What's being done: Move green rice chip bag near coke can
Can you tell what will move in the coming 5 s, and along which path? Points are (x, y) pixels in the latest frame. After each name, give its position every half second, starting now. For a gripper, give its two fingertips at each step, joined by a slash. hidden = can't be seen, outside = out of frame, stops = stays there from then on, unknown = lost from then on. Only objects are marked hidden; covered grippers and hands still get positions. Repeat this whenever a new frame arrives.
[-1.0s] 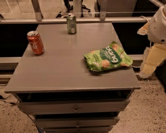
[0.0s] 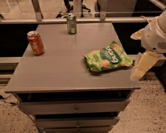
green rice chip bag: (108, 58) (108, 58) (108, 58) (108, 58) (107, 57) (106, 56) (103, 52) (98, 46) (93, 40) (83, 38) (73, 38)
robot gripper: (133, 79)/(131, 37) (119, 78)/(120, 39) (107, 76)/(109, 40) (101, 70)/(102, 47) (98, 61)/(99, 51) (96, 56)/(97, 50) (93, 50)/(93, 45) (88, 44)/(89, 39) (84, 37)/(85, 33) (74, 35)/(74, 31) (65, 36)/(65, 33)

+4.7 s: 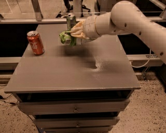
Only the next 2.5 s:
green rice chip bag: (79, 37) (70, 39) (63, 42) (61, 44) (60, 45) (59, 47)
red coke can: (36, 43) (36, 43) (36, 43) (35, 44) (34, 44) (32, 45)
robot gripper: (71, 35)/(71, 31) (62, 37)/(62, 34) (55, 39)/(56, 35) (53, 41)/(54, 37) (54, 47)/(55, 33) (58, 54)/(59, 25)

